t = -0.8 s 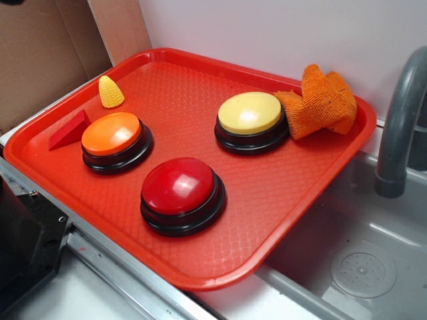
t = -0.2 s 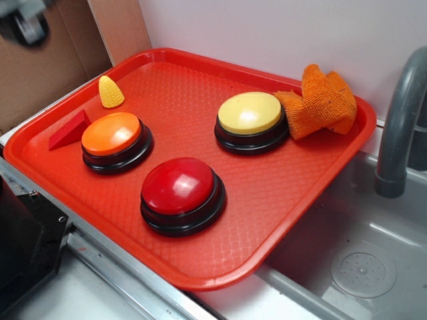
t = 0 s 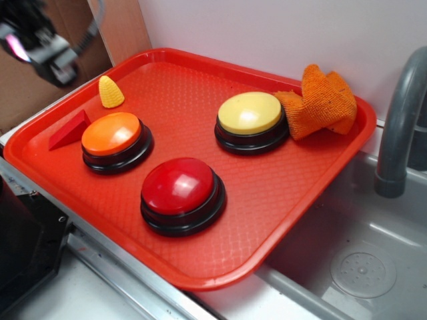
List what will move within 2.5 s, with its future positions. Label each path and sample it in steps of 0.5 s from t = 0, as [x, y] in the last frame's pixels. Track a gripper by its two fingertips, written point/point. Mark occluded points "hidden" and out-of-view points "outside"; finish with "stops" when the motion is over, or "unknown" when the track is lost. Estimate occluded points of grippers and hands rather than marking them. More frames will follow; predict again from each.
robot's right gripper: [37, 64]/[69, 84] [96, 107]/[122, 125] [113, 122]/[141, 140] [100, 116]/[127, 135] [68, 87]/[100, 99] [60, 72]/[95, 82]

